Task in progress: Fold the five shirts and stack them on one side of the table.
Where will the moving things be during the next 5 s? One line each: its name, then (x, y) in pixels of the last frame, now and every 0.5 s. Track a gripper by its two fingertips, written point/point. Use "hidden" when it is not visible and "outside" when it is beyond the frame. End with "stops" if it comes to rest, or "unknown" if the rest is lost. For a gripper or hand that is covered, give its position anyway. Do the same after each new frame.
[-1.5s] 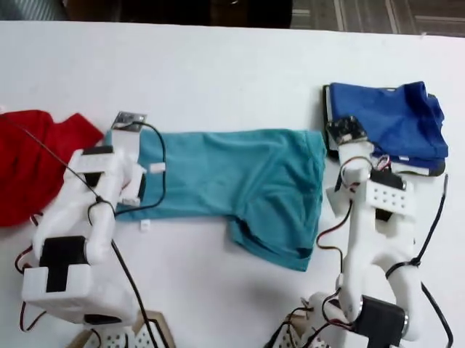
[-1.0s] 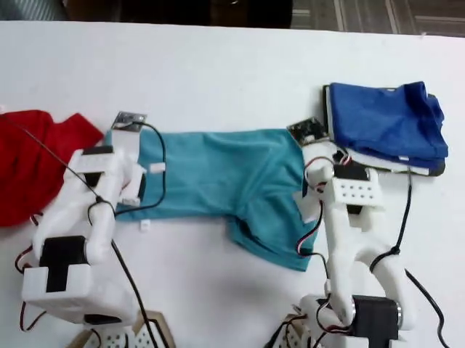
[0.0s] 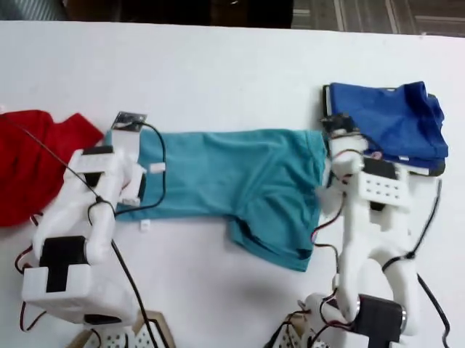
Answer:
teal shirt: (228, 187) (229, 188) (230, 188) (230, 189) (230, 189) (230, 189) (230, 189) (230, 189) (229, 189) (226, 190) (221, 181)
right gripper: (328, 182)/(336, 180) (334, 184)/(342, 182) (339, 186)/(347, 183) (332, 189)/(340, 186) (280, 205)/(287, 200) (254, 245)/(262, 237) (253, 250)/(261, 243) (253, 254)/(260, 248) (249, 253)/(256, 247) (244, 240)/(249, 235) (250, 191)/(255, 186)

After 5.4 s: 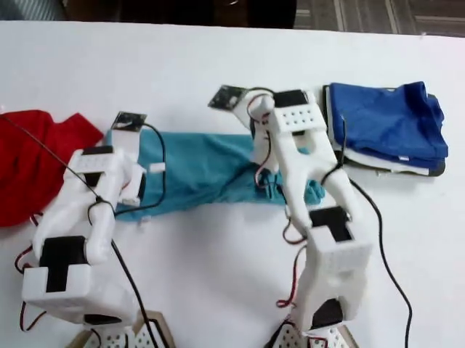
left gripper: (126, 175)/(134, 177) (126, 175)/(134, 177) (126, 175)/(134, 177) (126, 175)/(134, 177) (126, 175)/(133, 177) (112, 173)/(119, 174) (63, 166)/(72, 164) (73, 164)/(82, 162) (85, 159)/(99, 165) (102, 151)/(124, 176) (101, 158)/(113, 179)
right gripper: (256, 146)/(261, 141) (276, 128)/(282, 124) (289, 123)/(296, 119) (297, 137)/(303, 134) (300, 147)/(307, 144) (255, 142)/(262, 138) (201, 165)/(207, 160) (234, 154)/(242, 149) (292, 147)/(300, 143) (372, 146)/(380, 144) (385, 167)/(394, 166)

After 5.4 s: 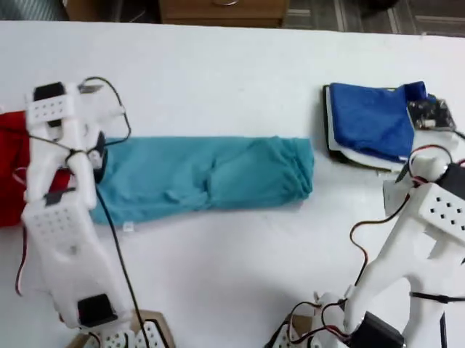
teal shirt: (201, 176) (203, 174) (236, 168) (242, 167) (249, 165) (251, 165) (252, 166) stops
left gripper: (95, 165)/(100, 181) (120, 151)/(128, 158) (221, 140)/(228, 144) (231, 135)/(239, 139) (241, 130)/(249, 135) (242, 141)/(250, 148) (253, 156)/(260, 164) (288, 161)/(294, 168) (276, 147)/(283, 153) (264, 133)/(272, 138) (265, 132)/(273, 137)
right gripper: (393, 186)/(402, 186) (387, 218)/(395, 218) (387, 249)/(395, 249) stops

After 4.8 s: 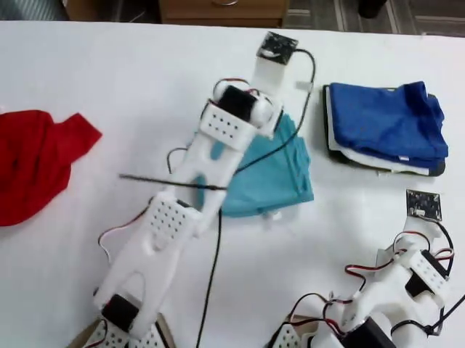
left gripper: (257, 125)/(265, 128) (278, 143)/(285, 149) (278, 132)/(286, 137) (228, 100)/(235, 104) (137, 109)/(146, 112) (96, 158)/(105, 159) (100, 198)/(108, 199) (109, 214)/(117, 215) stops
right gripper: (387, 249)/(395, 250) (387, 249)/(395, 250) (387, 249)/(395, 250) (387, 249)/(395, 250) (387, 249)/(395, 250) (357, 220)/(366, 219) (319, 187)/(332, 181) (293, 167)/(310, 153) (287, 158)/(301, 136) (276, 166)/(292, 141) (277, 161)/(287, 148)

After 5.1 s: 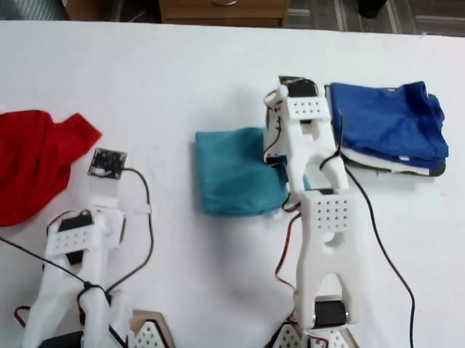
teal shirt: (253, 170) (256, 166) (287, 142) (337, 111) (369, 109) (382, 115) (386, 116) (388, 116) (392, 114) stops
right gripper: (278, 159)/(286, 149) (282, 150)/(289, 144) (309, 123)/(316, 117) (353, 95)/(360, 90) (393, 93)/(400, 89) (410, 101)/(418, 97) (418, 106)/(428, 98) (435, 100)/(447, 91) (423, 110)/(435, 103) (429, 118)/(441, 111) (443, 123)/(455, 116)

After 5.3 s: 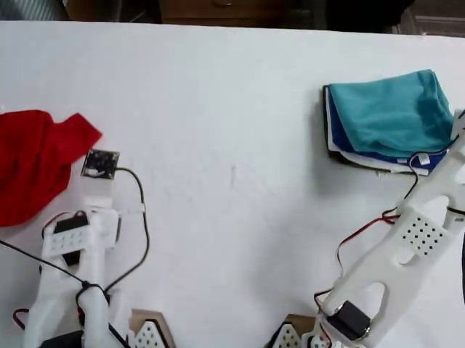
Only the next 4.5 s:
teal shirt: (392, 115) (394, 115) (394, 116) (390, 118) (387, 119) stops
right gripper: (450, 126)/(462, 120) (459, 143)/(464, 135) (430, 105)/(441, 99) (417, 100)/(428, 95) (404, 95)/(415, 91) (392, 91)/(403, 86) (397, 89)/(408, 84) (390, 80)/(401, 76) (375, 68)/(386, 64) outside

